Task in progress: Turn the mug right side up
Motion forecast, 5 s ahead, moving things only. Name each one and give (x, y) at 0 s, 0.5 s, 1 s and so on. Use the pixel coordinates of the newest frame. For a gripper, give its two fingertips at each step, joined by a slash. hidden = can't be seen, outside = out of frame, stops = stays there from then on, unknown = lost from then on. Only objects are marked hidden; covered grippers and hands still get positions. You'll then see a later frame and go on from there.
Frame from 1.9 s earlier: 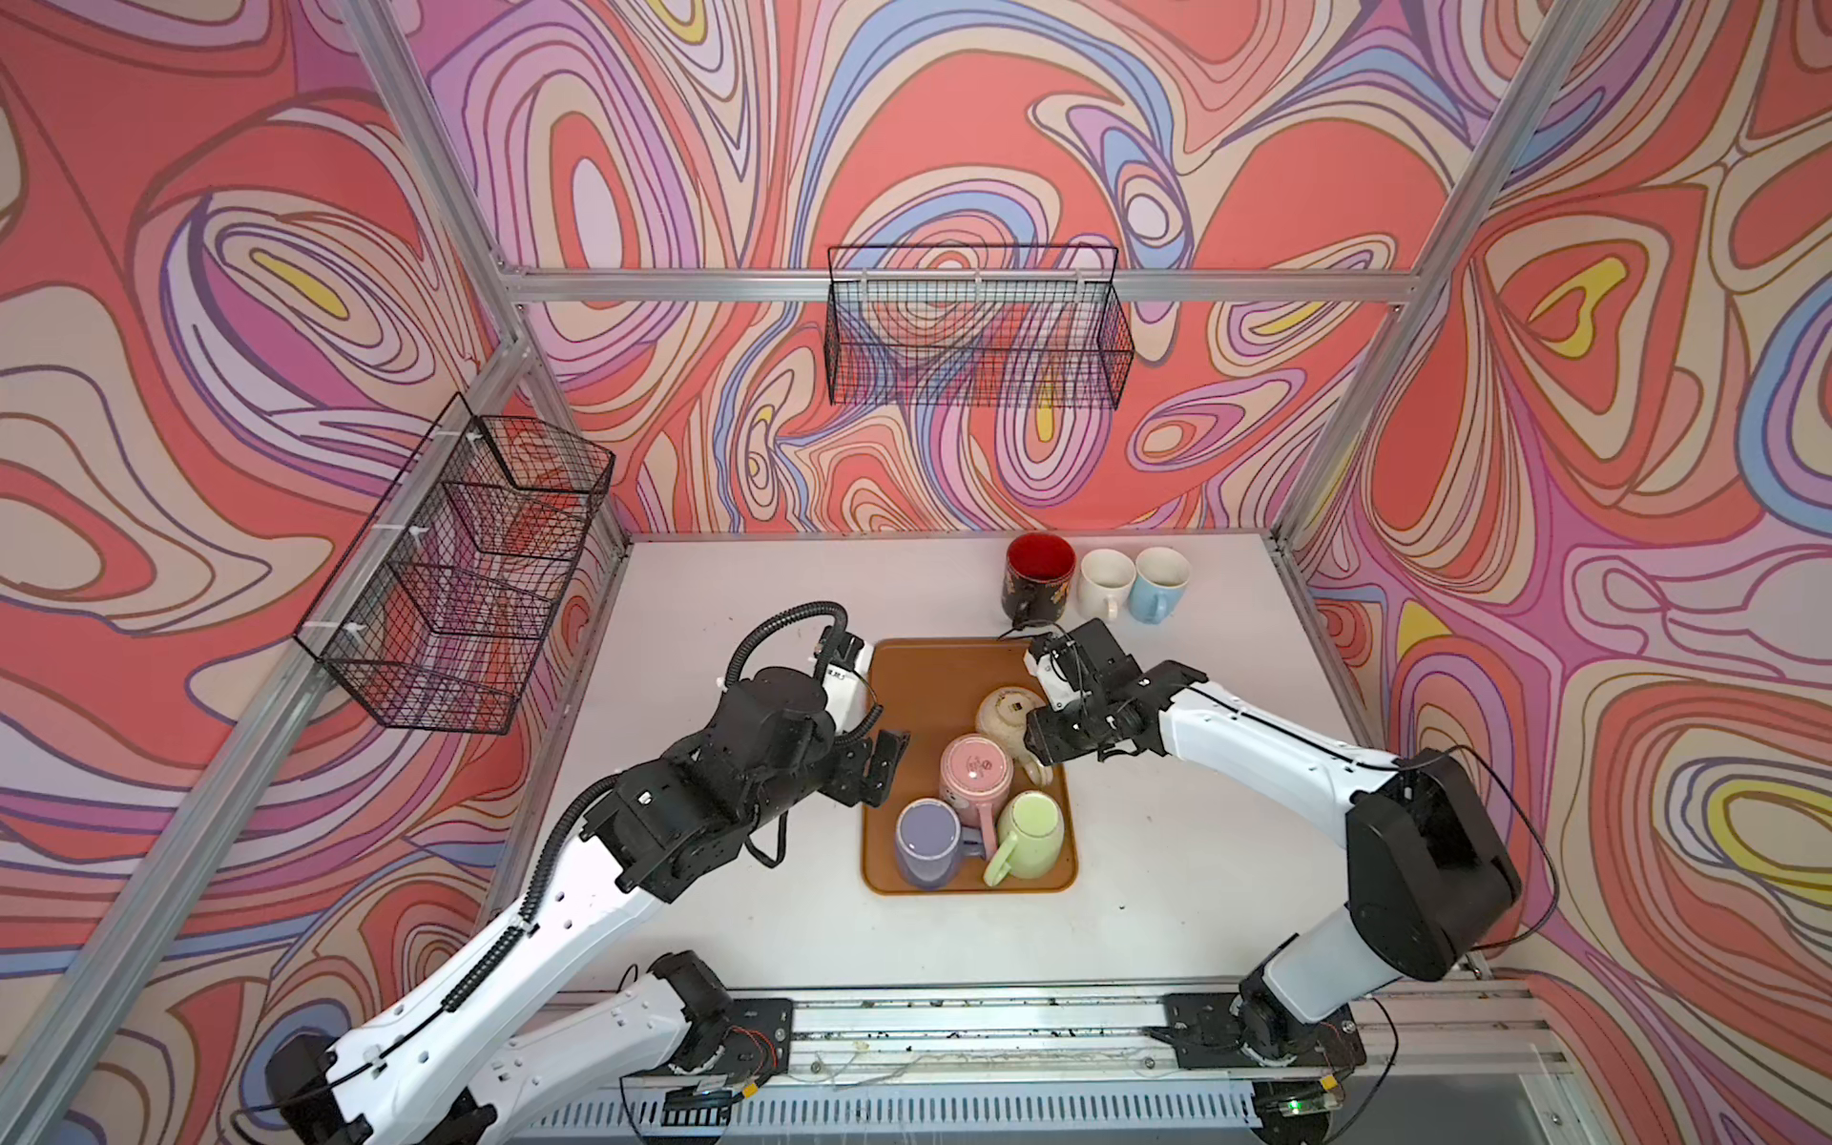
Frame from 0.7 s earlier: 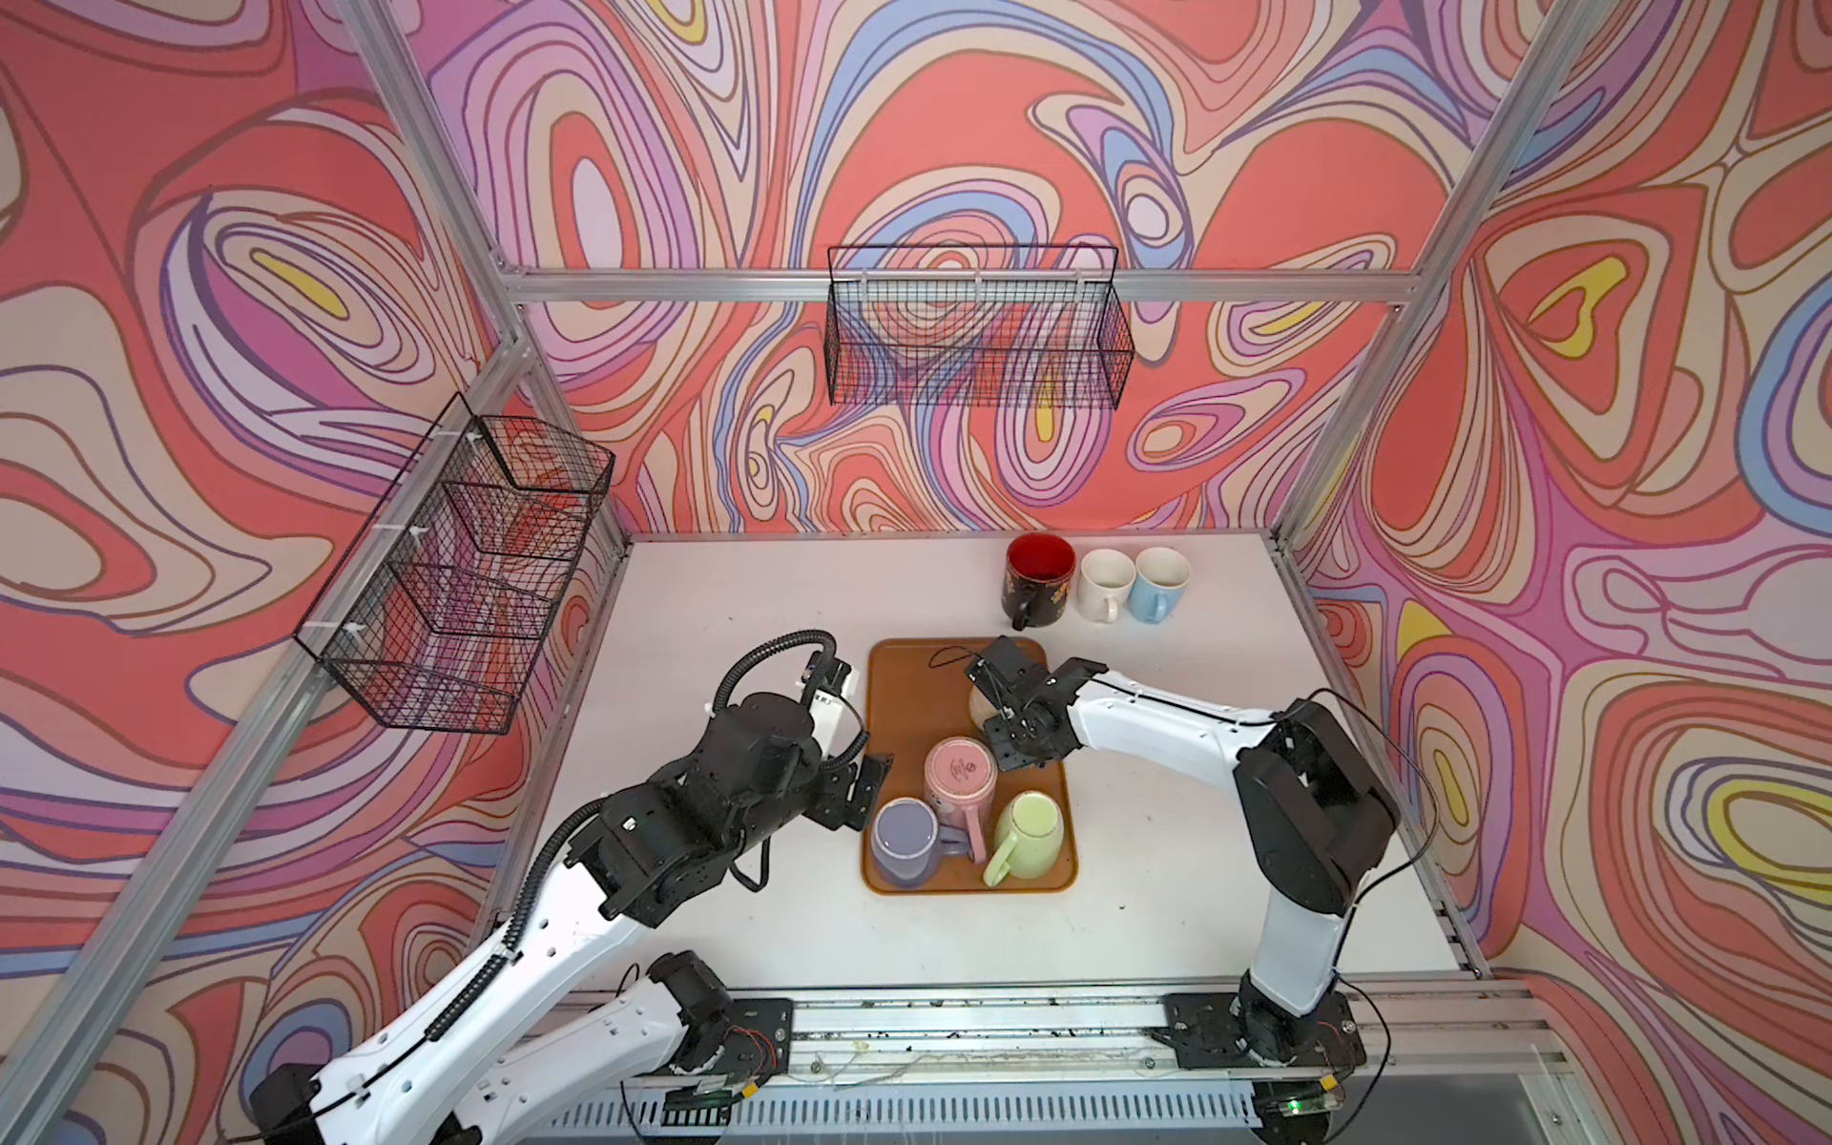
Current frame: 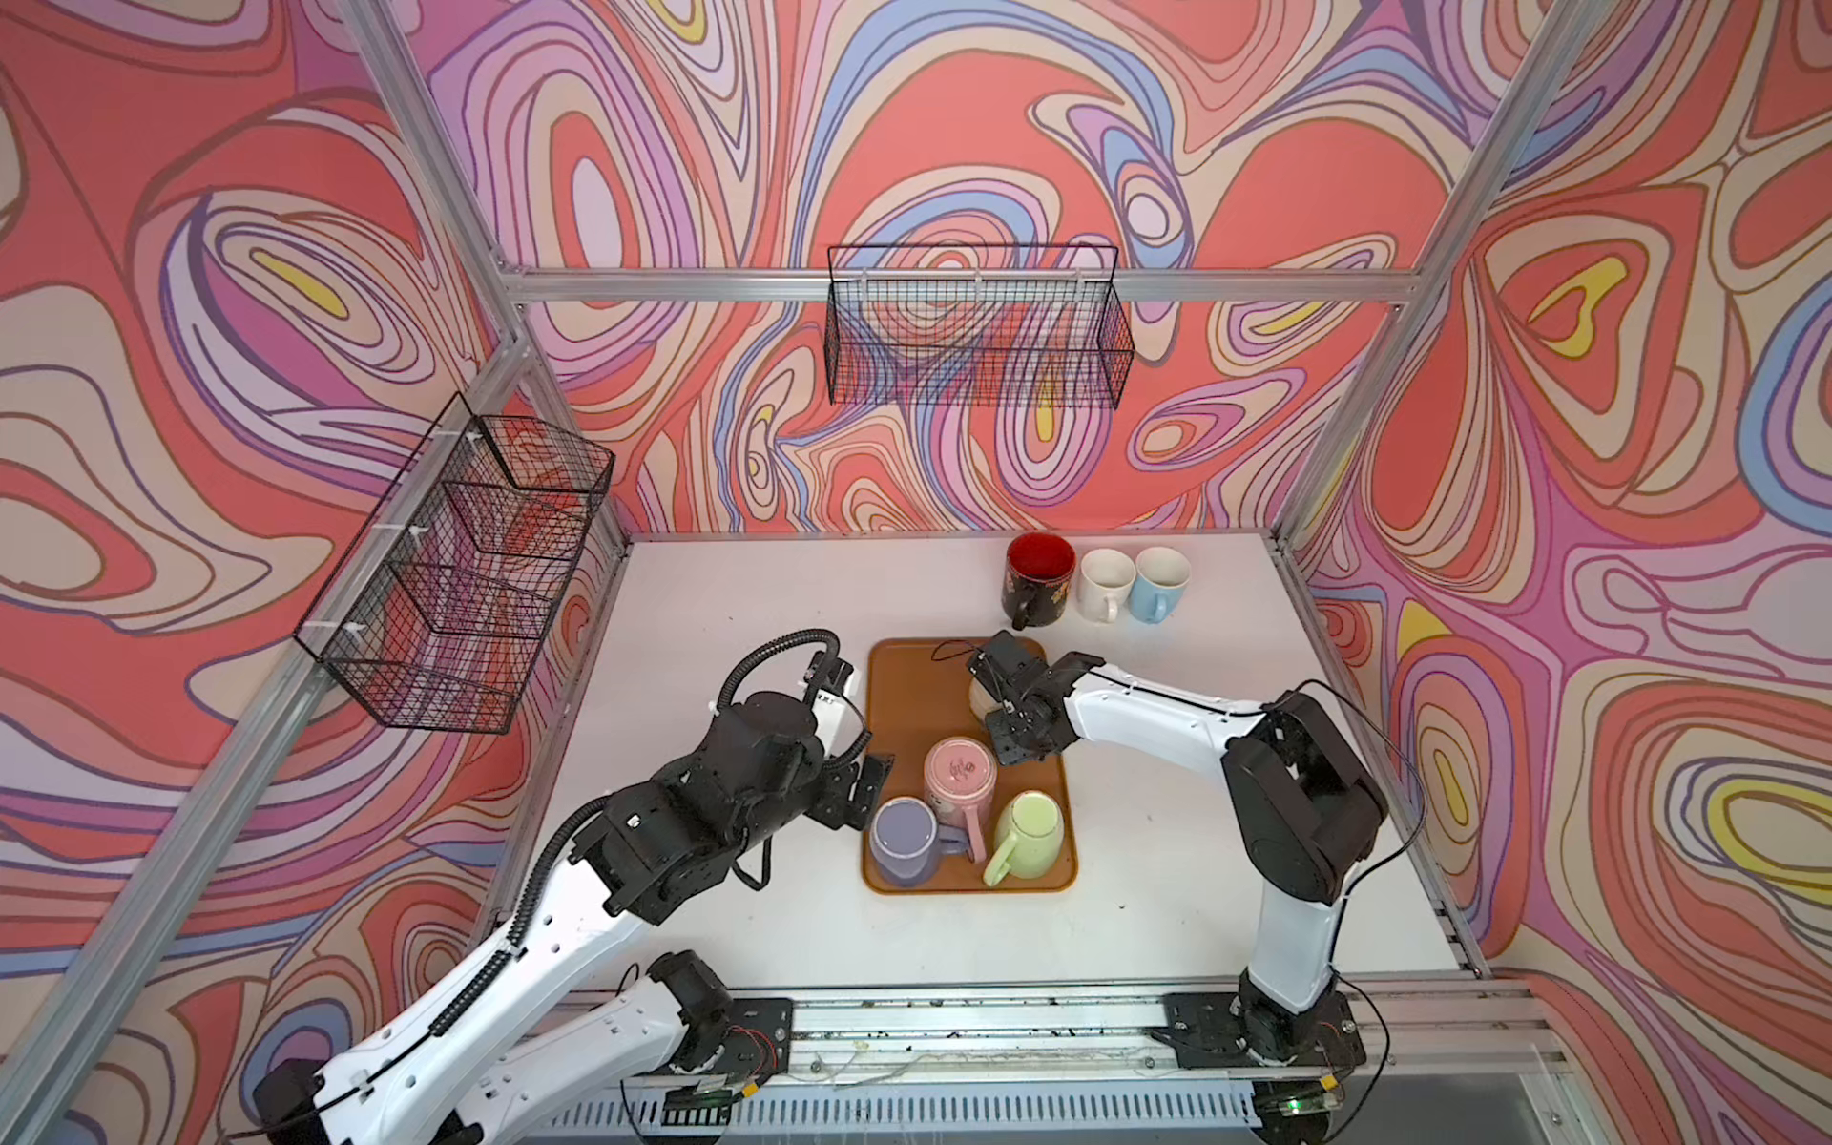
beige mug: (999, 696) (1000, 676) (1002, 656) (993, 621) (982, 613) (982, 601) (985, 598) (988, 595) (986, 598) (976, 612) (990, 606)
robot's left gripper: (822, 726)/(891, 759) (831, 737)/(899, 768) (860, 745)/(924, 766) (928, 719)/(968, 729) (964, 683)/(983, 687) (981, 668)/(990, 670) (988, 663)/(997, 666) (989, 658)/(993, 660) (986, 664)/(989, 666) (978, 678)/(981, 679) (952, 696)/(971, 698)
robot's right gripper: (1019, 740)/(1027, 737) (1022, 716)/(1030, 714) (1017, 698)/(1025, 698) (1000, 670)/(1005, 670) (990, 664)/(994, 664) (987, 657)/(989, 656) (989, 655)/(990, 655) (987, 650)/(987, 649) (985, 656)/(986, 655) stops

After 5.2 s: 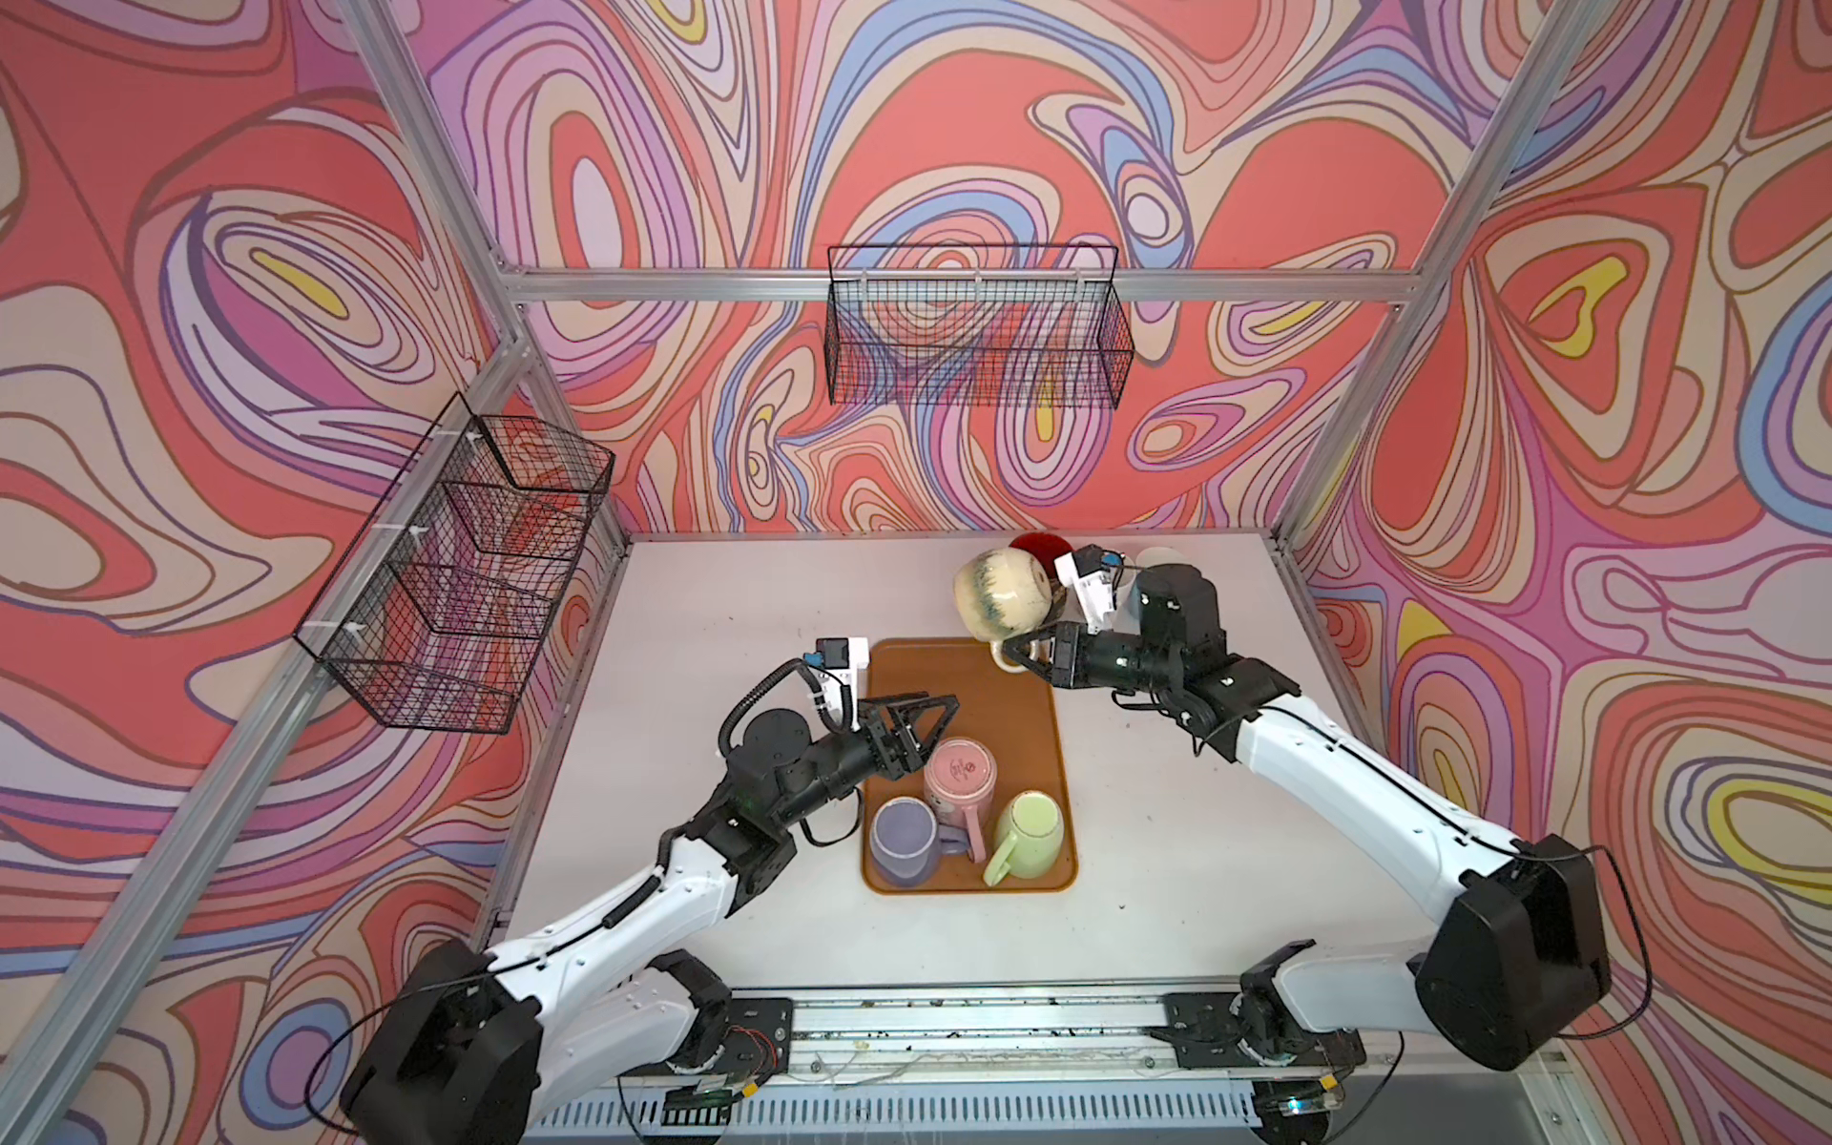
beige mug: (1002, 598) (996, 661) (996, 664) (993, 663) (990, 661) (990, 661) (995, 650) (998, 629) (981, 587) (979, 572) (979, 572)
robot's left gripper: (928, 697)/(955, 702) (876, 715)/(917, 721) (862, 731)/(908, 739) (861, 727)/(908, 736) (862, 727)/(909, 736) (862, 728)/(909, 736) (868, 725)/(915, 732) (894, 719)/(937, 722) (933, 691)/(956, 686) (966, 644)/(984, 639) (977, 628)/(988, 625)
robot's right gripper: (1006, 645)/(1011, 645) (1013, 703)/(1021, 701) (1013, 704)/(1020, 702) (1000, 694)/(1014, 690) (999, 689)/(1015, 685) (1005, 694)/(1013, 692) (1012, 683)/(1020, 683) (1009, 662)/(1014, 665) (996, 614)/(998, 617) stops

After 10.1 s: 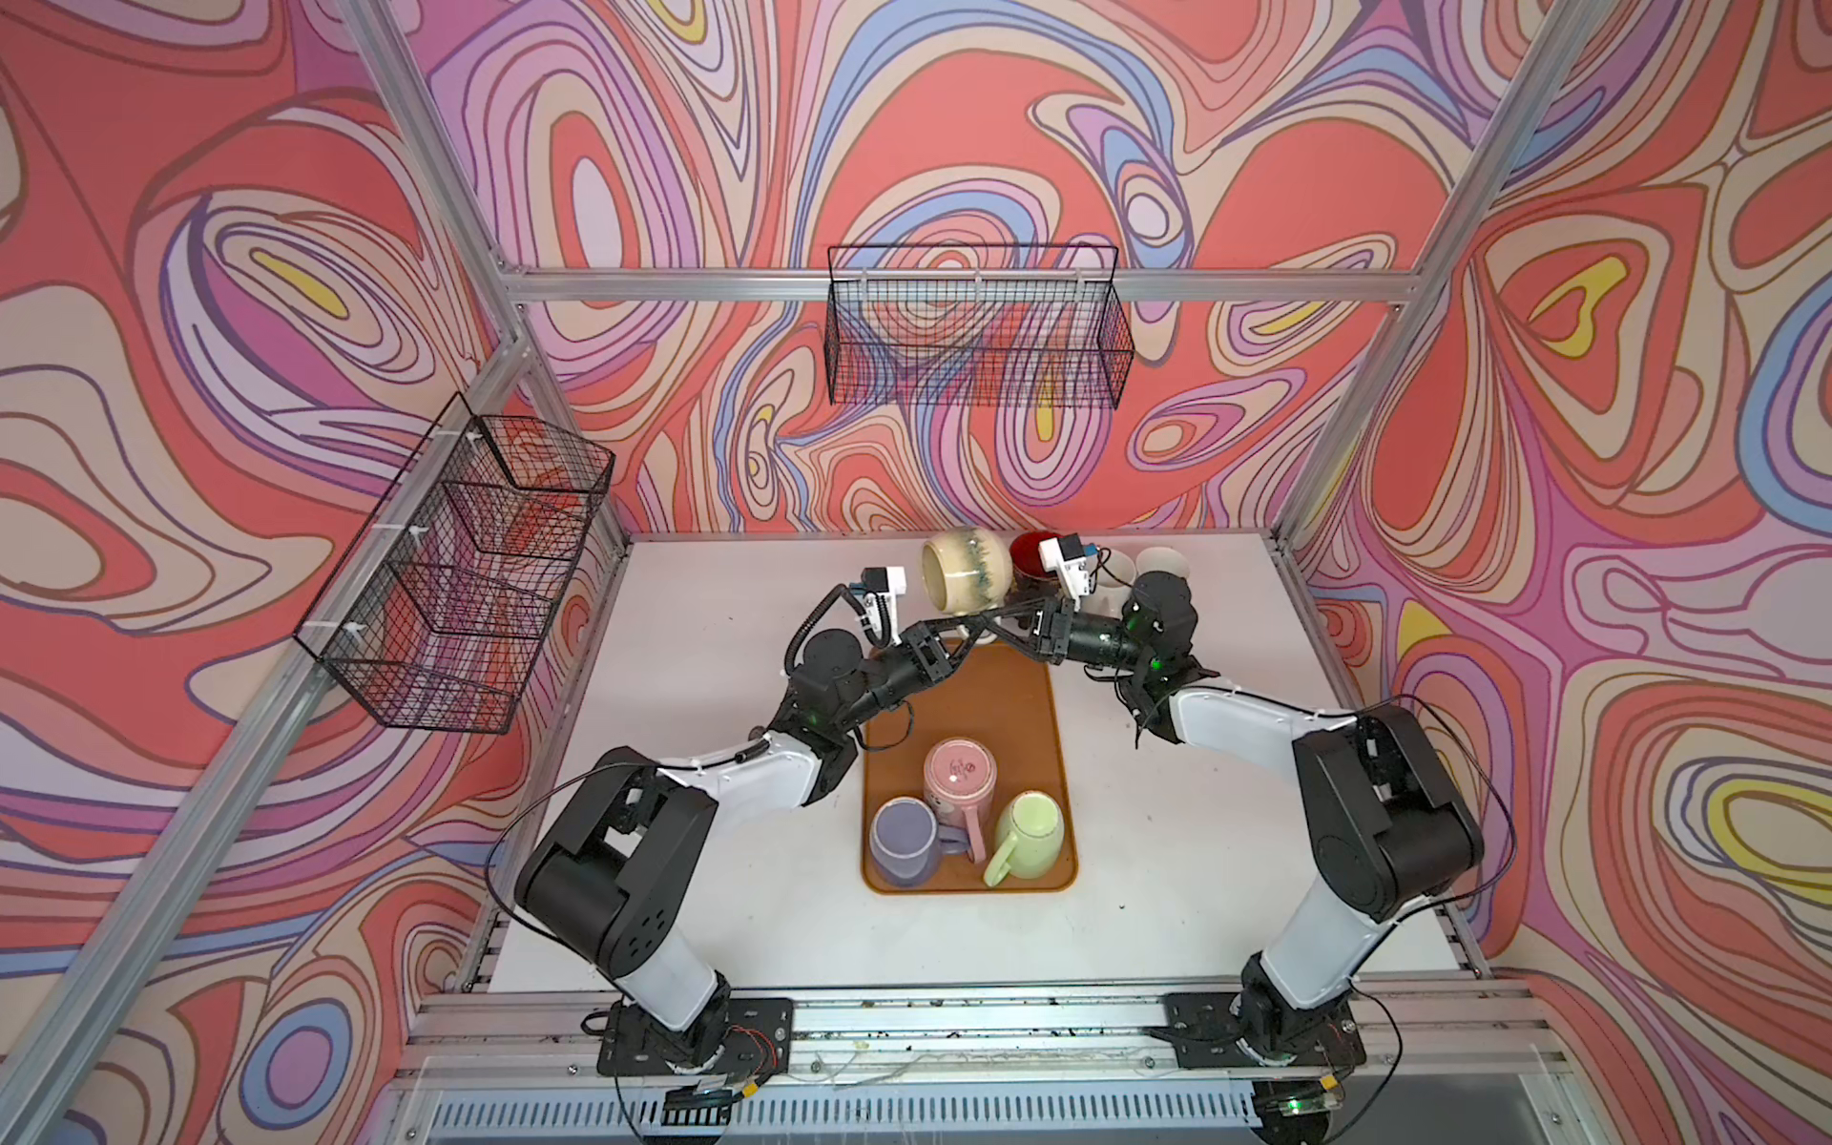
beige mug: (965, 572) (959, 584) (958, 583) (956, 581) (956, 581) (956, 581) (956, 581) (957, 582) (959, 584) (947, 605) (935, 597)
robot's left gripper: (981, 625)/(986, 623) (974, 635)/(979, 633) (970, 638)/(975, 635) (971, 633)/(975, 631) (969, 634)/(978, 630) (969, 633)/(974, 632) (965, 638)/(976, 634) (969, 636)/(974, 635) (969, 640)/(973, 638) (953, 654)/(958, 652) (940, 663)/(947, 660)

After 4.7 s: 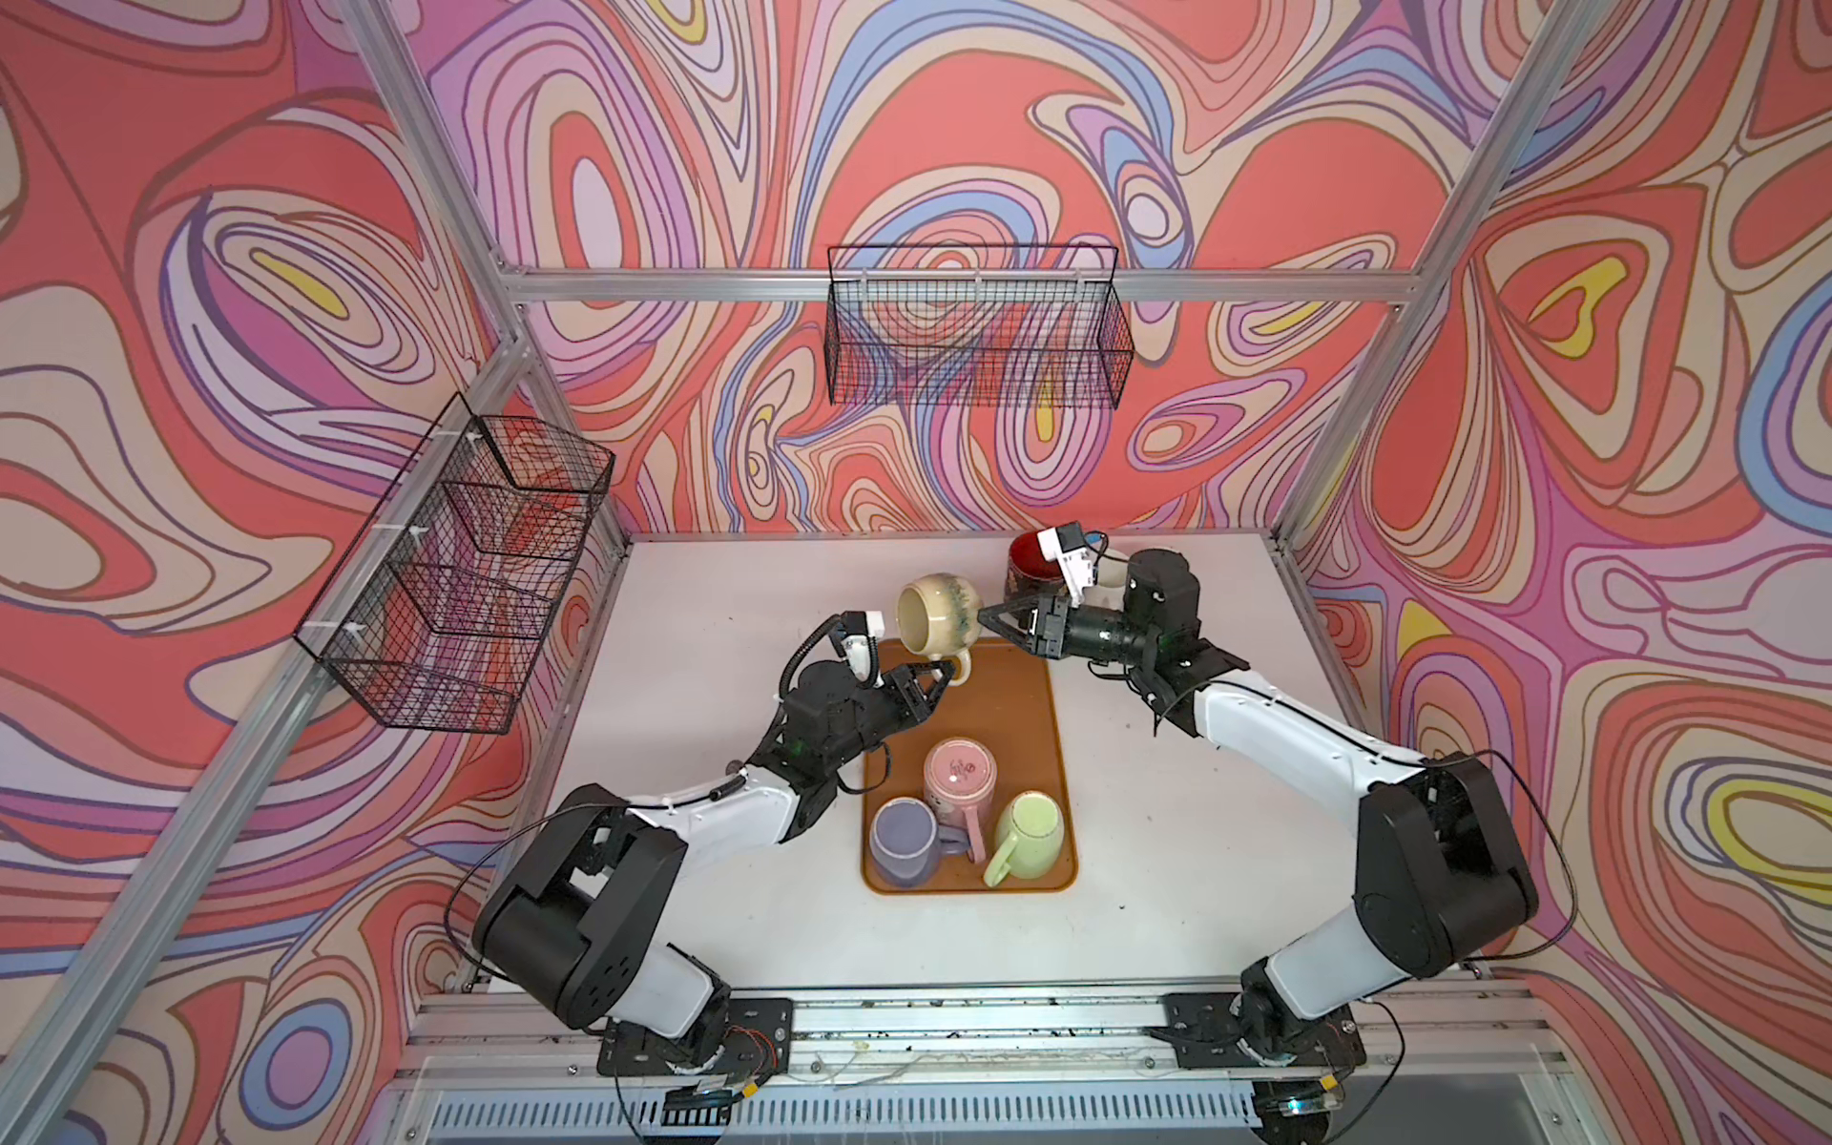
beige mug: (939, 615) (933, 584) (948, 579) (957, 575) (962, 575) (969, 577) stops
robot's left gripper: (946, 668)/(952, 666) (939, 633)/(947, 630) (939, 620)/(948, 618) (949, 603)/(958, 601) (946, 615)/(955, 615) (959, 613)/(968, 614) (959, 616)/(968, 618) (950, 606)/(976, 611) (923, 586)/(968, 592) (855, 598)/(929, 599) (785, 666)/(865, 671)
robot's right gripper: (979, 615)/(985, 615) (994, 618)/(1003, 618) (1044, 617)/(1058, 619) (1057, 633)/(1071, 636) (1063, 638)/(1078, 640) (1070, 636)/(1086, 639) (1070, 638)/(1085, 641) (1068, 639)/(1084, 642) (1083, 661)/(1105, 663) (1017, 735)/(1047, 728) (968, 800)/(1004, 788)

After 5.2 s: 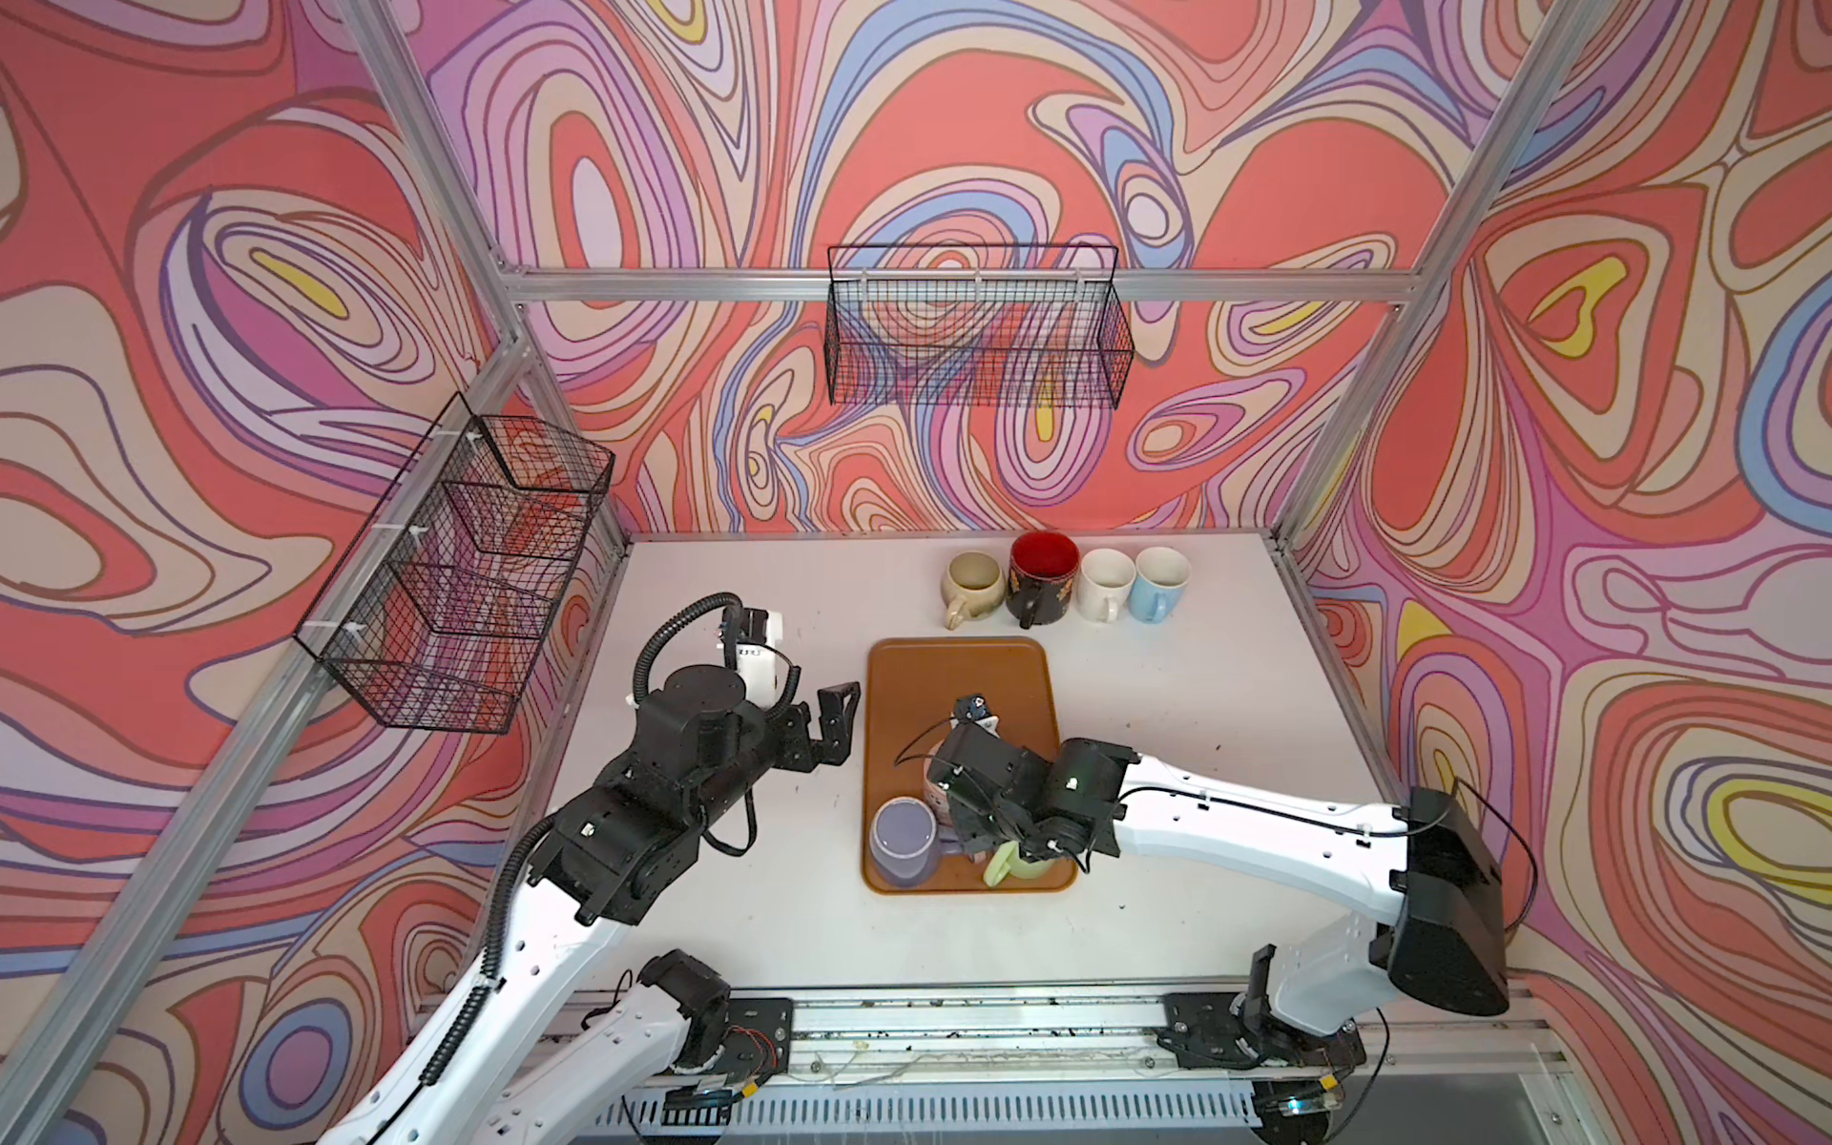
pink mug: (959, 779) (959, 779) (961, 770) (967, 750) (964, 722) (962, 698) (962, 696) (962, 696) (967, 692) (972, 683) (979, 656)
robot's left gripper: (777, 680)/(857, 688) (768, 702)/(847, 715) (775, 712)/(853, 728) (777, 715)/(855, 730) (786, 713)/(863, 725) (793, 698)/(870, 706) (786, 700)/(864, 708) (786, 701)/(864, 709) (791, 716)/(867, 722) (815, 735)/(883, 731) (855, 718)/(908, 710)
robot's right gripper: (957, 808)/(992, 797) (954, 820)/(981, 813) (959, 812)/(976, 807) (973, 785)/(982, 783) (979, 747)/(987, 745) (965, 731)/(976, 729) (965, 733)/(975, 731) (966, 729)/(984, 724) (972, 726)/(980, 723) (986, 712)/(993, 712) (990, 685)/(996, 686)

